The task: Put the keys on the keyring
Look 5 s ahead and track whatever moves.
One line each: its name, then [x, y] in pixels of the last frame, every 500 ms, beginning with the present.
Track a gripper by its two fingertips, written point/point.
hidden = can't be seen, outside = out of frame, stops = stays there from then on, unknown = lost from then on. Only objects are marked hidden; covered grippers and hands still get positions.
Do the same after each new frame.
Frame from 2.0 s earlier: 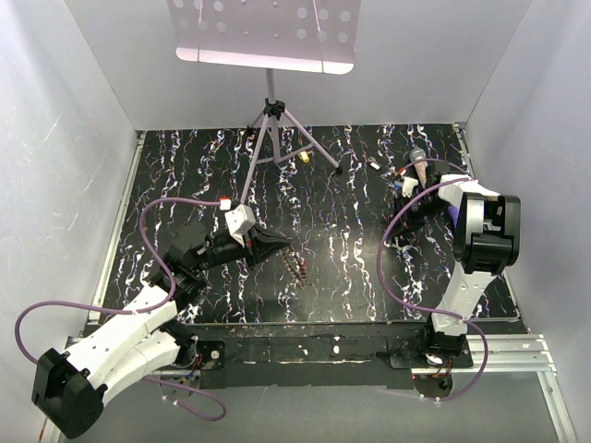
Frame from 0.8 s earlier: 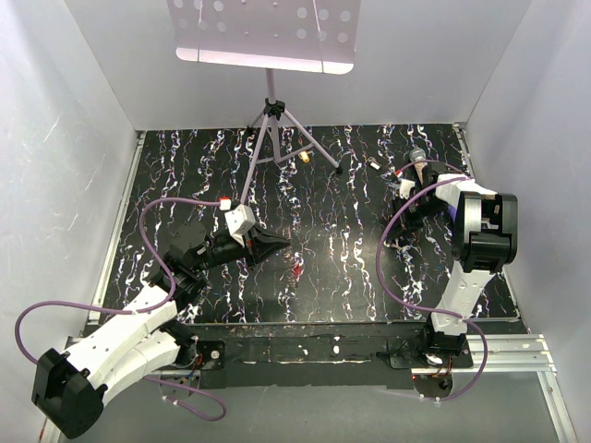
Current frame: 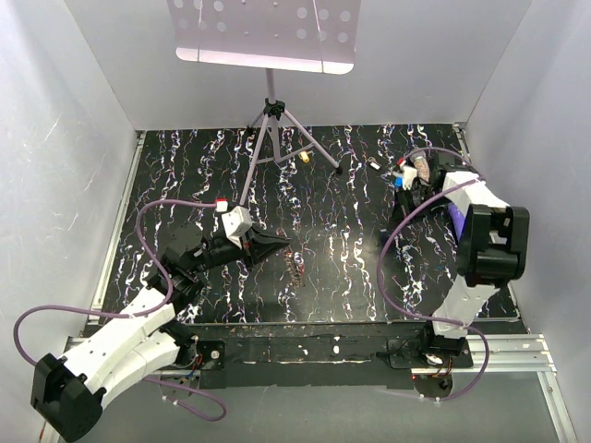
large metal keyring with red key: [292, 258] [293, 252] [299, 245] [304, 252] [305, 253] [307, 252] [305, 253] stops
key with blue tag: [385, 237] [386, 192] [369, 237] [347, 246] [335, 254] [338, 248] [360, 254] [397, 275] [387, 259] [383, 247] [389, 248]
robot's left gripper: [288, 239]/[289, 241] [289, 229]/[290, 232] [298, 223]/[298, 225] [306, 235]/[306, 238] [307, 237]/[306, 240] [307, 237]/[306, 240] [302, 239]/[302, 241] stops
robot's right gripper: [388, 227]/[388, 227] [392, 185]/[392, 185] [372, 229]/[372, 229] [349, 260]/[349, 260] [339, 248]/[339, 248] [340, 245]/[340, 245] [381, 243]/[381, 243] [400, 276]/[400, 276] [392, 253]/[392, 253] [389, 246]/[389, 246] [395, 243]/[395, 243]

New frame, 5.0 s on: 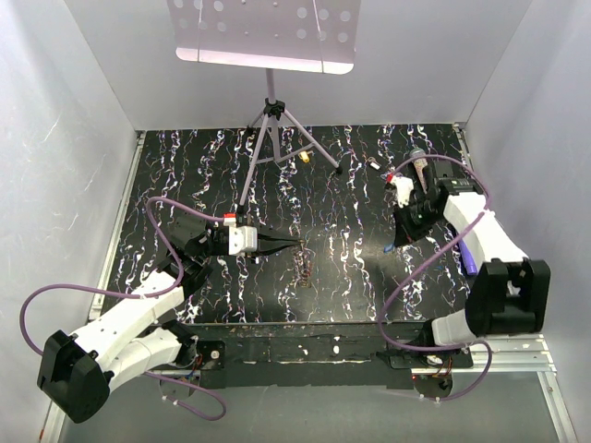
key with blue tag: [390, 248] [420, 282] [413, 287] [409, 276] [408, 270] [406, 265] stops
robot's right gripper: [396, 245]/[396, 245] [417, 280]/[417, 280] [417, 283]/[417, 283] [414, 267]/[414, 267] [411, 256]/[411, 256] [407, 252]/[407, 252] stops

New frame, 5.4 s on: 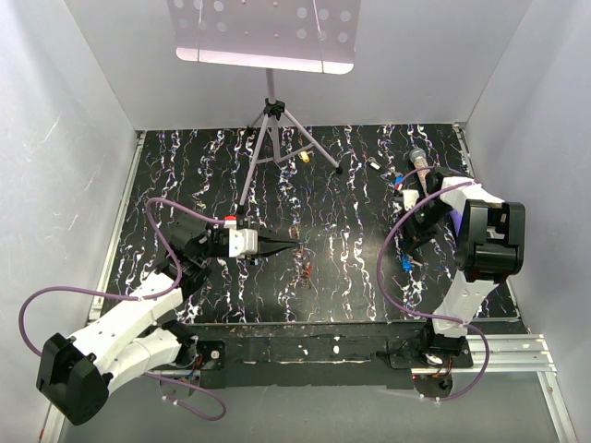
large metal keyring with red key: [301, 257] [301, 257] [301, 257] [301, 257] [301, 256] [301, 253] [301, 247] [312, 260] [323, 273] stops
key with blue tag: [406, 262] [406, 262] [406, 262] [406, 262] [406, 258] [406, 232] [397, 199] [377, 238] [356, 278] [353, 276] [351, 272]
robot's left gripper: [300, 241]/[300, 244] [300, 241]/[300, 244] [300, 242]/[300, 244] [300, 242]/[300, 244] [300, 242]/[300, 244] [300, 238]/[301, 240] [297, 221]/[297, 224] [315, 234]/[315, 237] [327, 255]/[326, 257] stops
robot's right gripper: [404, 252]/[406, 251] [405, 252]/[406, 252] [405, 253]/[406, 252] [405, 253]/[406, 253] [406, 253]/[406, 253] [406, 225]/[406, 225] [404, 200]/[404, 200] [372, 252]/[372, 252] [357, 275]/[357, 275] [355, 271]/[355, 271] [352, 267]/[352, 267]

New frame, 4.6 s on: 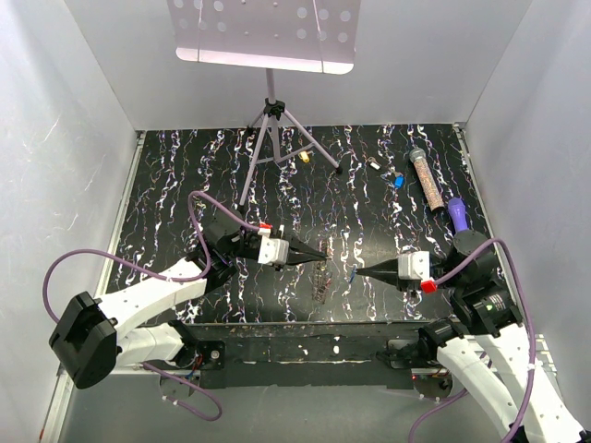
large metal keyring with red key: [322, 271] [323, 270] [326, 268] [330, 265] [329, 270] [326, 283] [323, 282] [321, 273] [314, 265] stops
key with blue tag: [353, 275] [350, 271] [351, 272] [356, 279] [359, 280] [360, 284] [366, 277] [375, 260] [411, 270] [413, 260] [408, 246]
robot's left gripper: [328, 256]/[327, 259] [328, 257]/[327, 260] [330, 251]/[330, 254] [331, 241]/[330, 242] [334, 243]/[333, 244] [327, 265]/[326, 266] [329, 256]/[328, 258] [321, 254]/[321, 257] [313, 248]/[313, 251] stops
robot's right gripper: [355, 271]/[355, 271] [352, 266]/[352, 266] [354, 265]/[354, 265] [360, 271]/[360, 271] [362, 272]/[362, 272] [363, 278]/[363, 278] [362, 275]/[362, 275] [378, 257]/[378, 257] [416, 269]/[416, 269] [420, 265]/[420, 265] [413, 252]/[413, 252]

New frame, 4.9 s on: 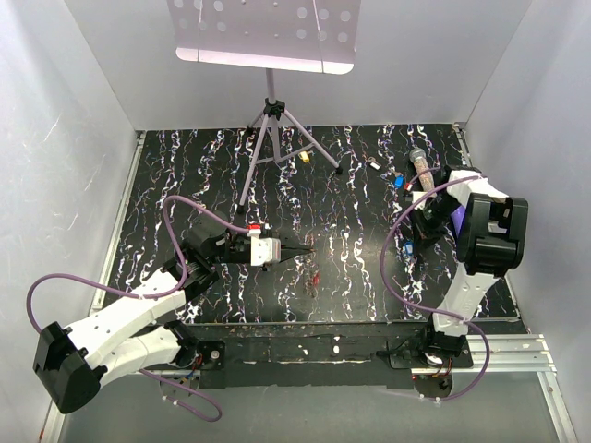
key with blue tag: [408, 246] [412, 255] [424, 273] [427, 275] [424, 262] [418, 255] [414, 251] stops
robot's right gripper: [414, 253]/[414, 253] [415, 251]/[415, 251] [427, 276]/[427, 276] [426, 273]/[426, 273] [420, 259]/[420, 259] [413, 249]/[413, 249] [409, 248]/[409, 248] stops

